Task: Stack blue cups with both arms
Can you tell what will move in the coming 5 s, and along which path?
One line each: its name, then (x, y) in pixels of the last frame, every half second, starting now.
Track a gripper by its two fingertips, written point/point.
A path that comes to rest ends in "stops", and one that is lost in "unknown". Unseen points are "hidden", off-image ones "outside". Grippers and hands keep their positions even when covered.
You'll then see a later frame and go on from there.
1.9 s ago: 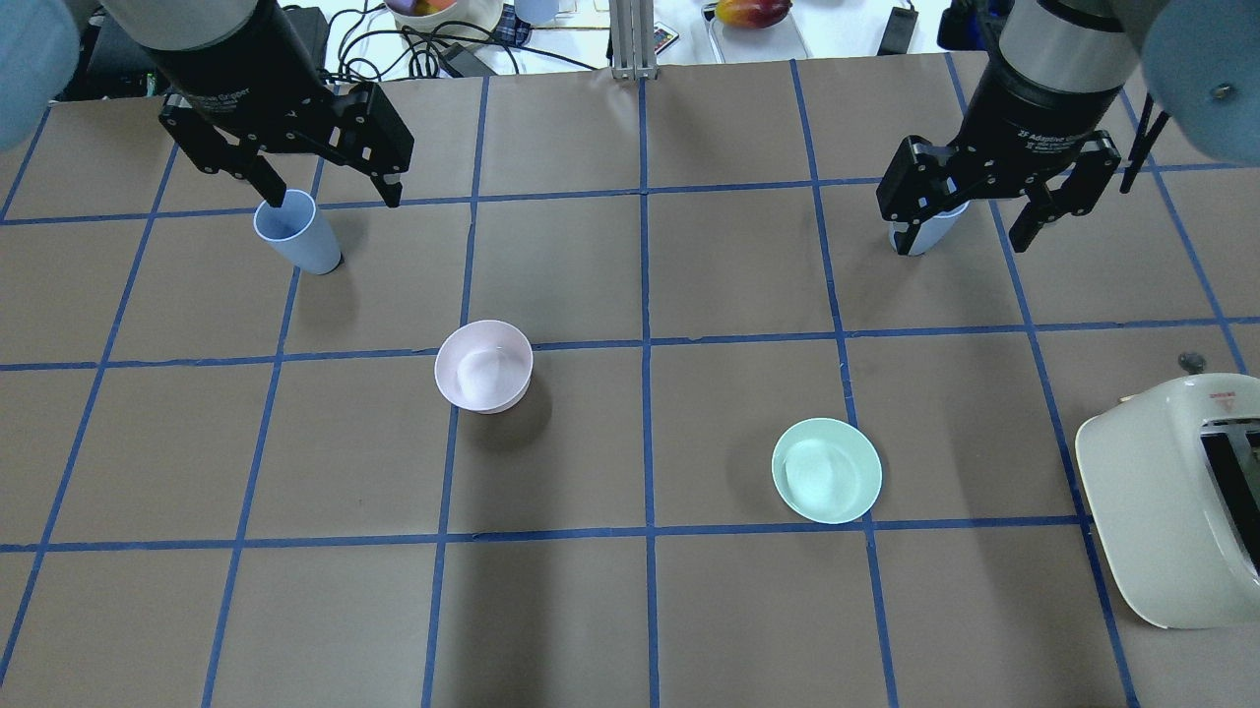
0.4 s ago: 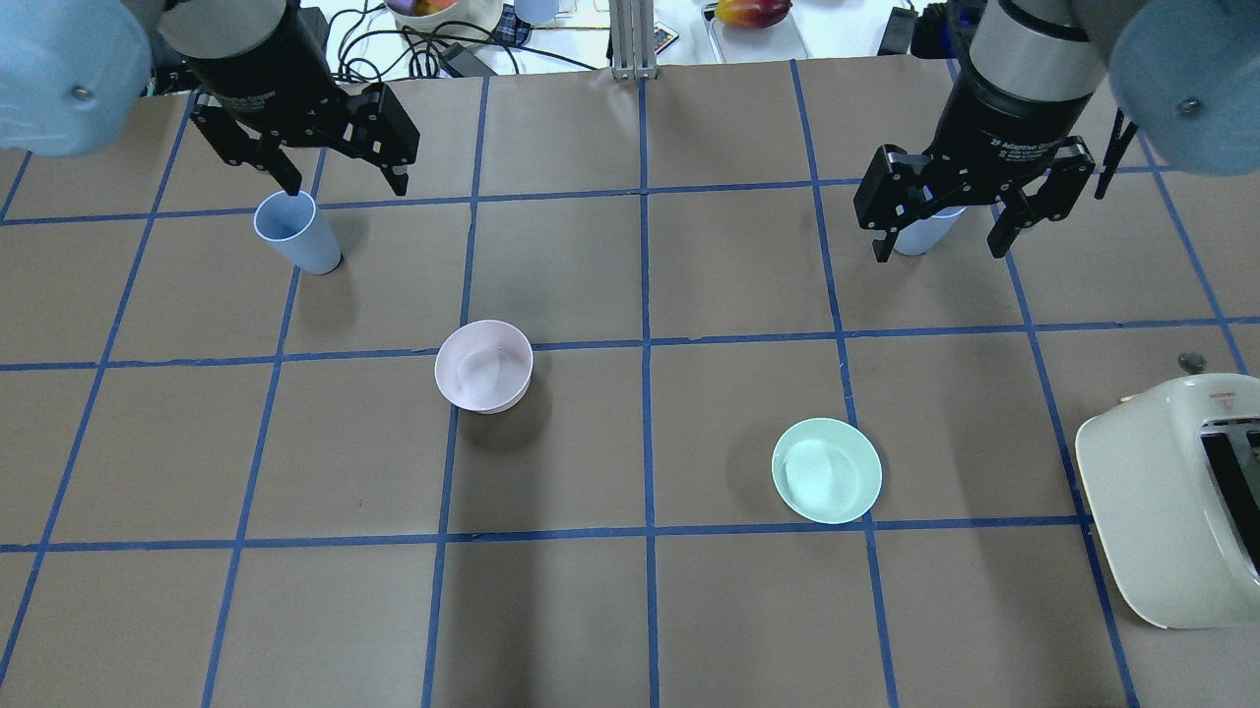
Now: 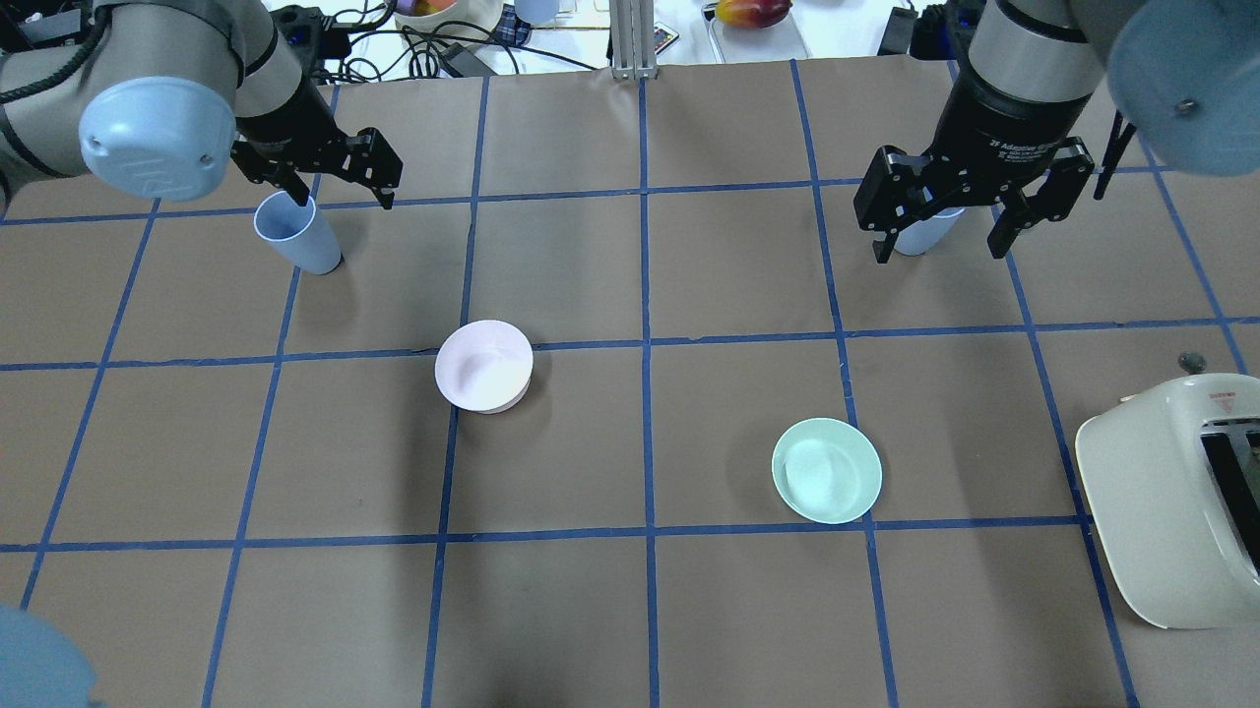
blue cup: (297, 232) (297, 232) (298, 232) (302, 233) (308, 228) (351, 227) (461, 254) (571, 280) (644, 301) stops
robot's left gripper: (308, 198)/(385, 201) (283, 206)/(352, 210) (288, 214)/(352, 217) (316, 225)/(339, 226) (328, 213)/(331, 213) (404, 187)/(407, 187) (552, 205)/(555, 204) (647, 258)/(651, 258) (671, 287)/(675, 286) (662, 302)/(680, 299) (619, 273)/(682, 260)
robot's right gripper: (882, 255)/(987, 251) (883, 256)/(988, 252) (881, 257)/(986, 253) (883, 261)/(987, 257) (882, 258)/(985, 254) (886, 236)/(985, 234) (912, 159)/(998, 147) (943, 141)/(1014, 124) (937, 160)/(1003, 145) (932, 186)/(997, 172) (927, 210)/(988, 198)

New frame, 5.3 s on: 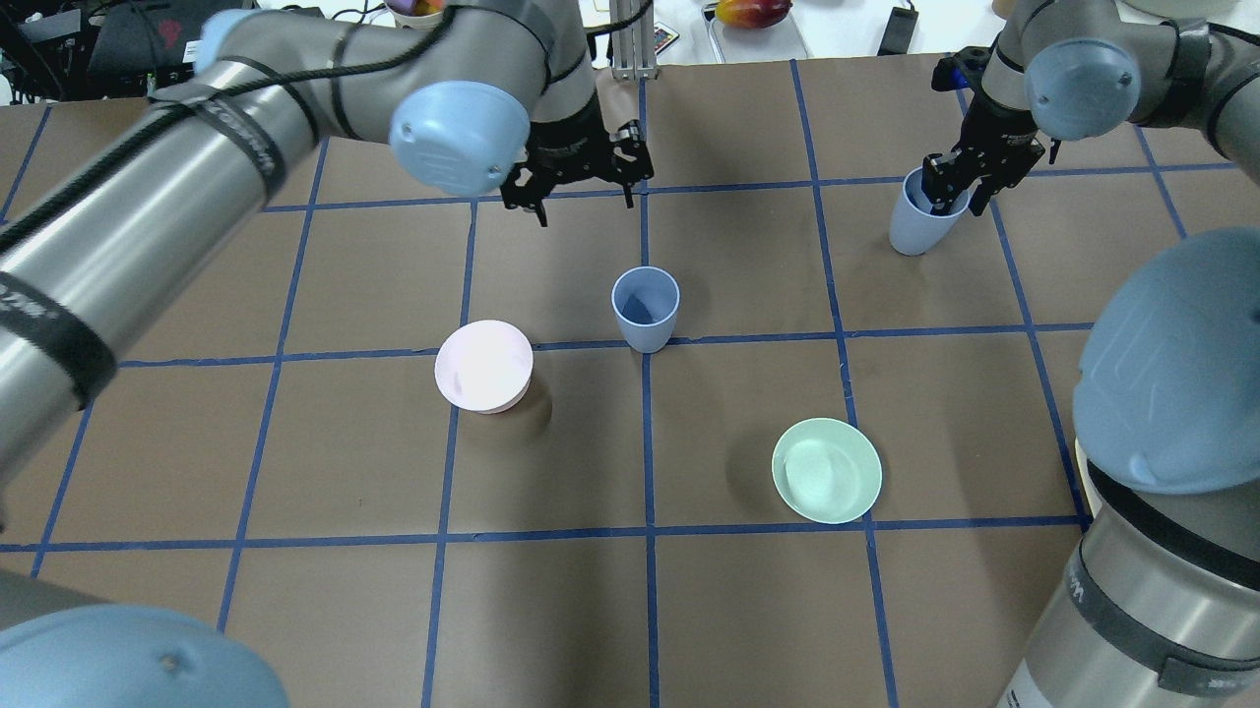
blue cup: (927, 210) (931, 205) (876, 181) (728, 200) (674, 233) (651, 250) (647, 256) (645, 259) (644, 275) (644, 287) (644, 287)
robot's left gripper: (547, 220)/(624, 202) (391, 178)/(480, 163) (330, 195)/(425, 184) (321, 213)/(417, 203) (295, 233)/(396, 224) (271, 228)/(375, 224) (272, 219)/(375, 222) (283, 217)/(385, 213) stops
robot's right gripper: (935, 216)/(976, 207) (957, 204)/(961, 203) (922, 167)/(926, 166) (766, 201)/(770, 201) (696, 241)/(701, 241) (684, 250)/(689, 250) (683, 257)/(687, 257) (678, 261)/(683, 261) (662, 262)/(698, 261) (662, 223)/(743, 223) (773, 134)/(864, 140)

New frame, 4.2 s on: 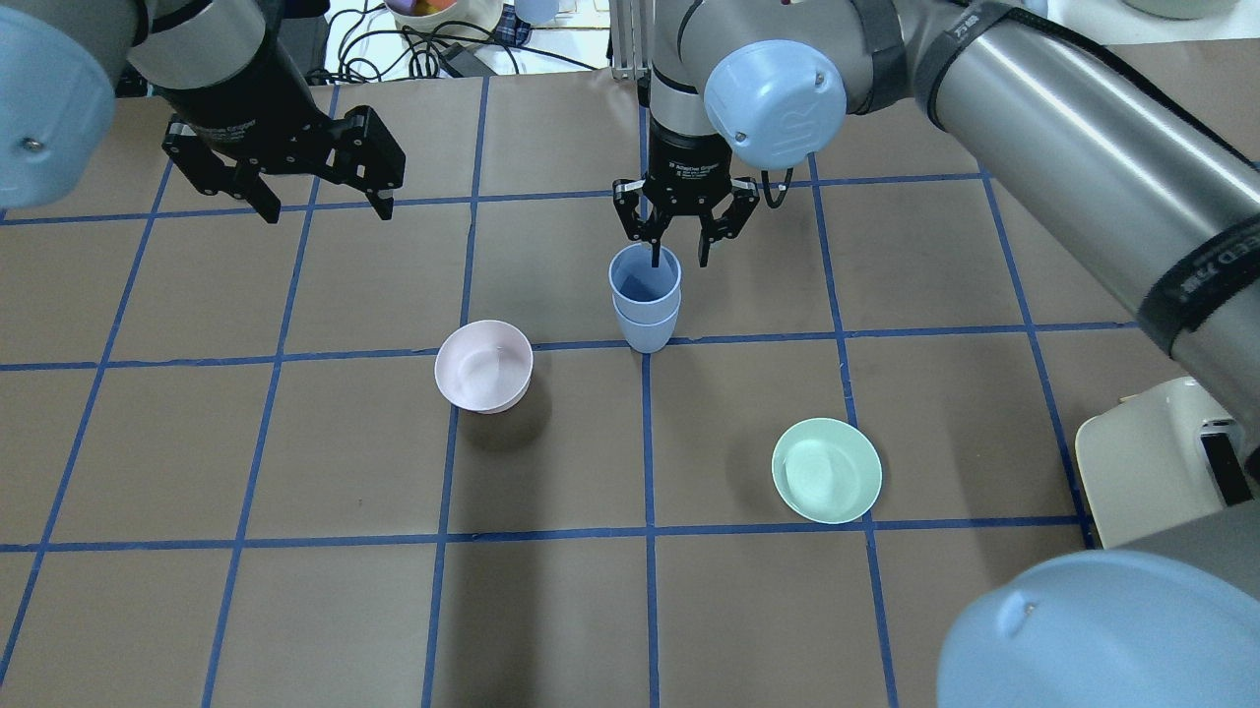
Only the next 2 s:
robot's right gripper: (652, 255)/(712, 254) (715, 167)/(801, 171) (820, 132)/(916, 133) (875, 184)/(983, 182) (873, 228)/(980, 226)

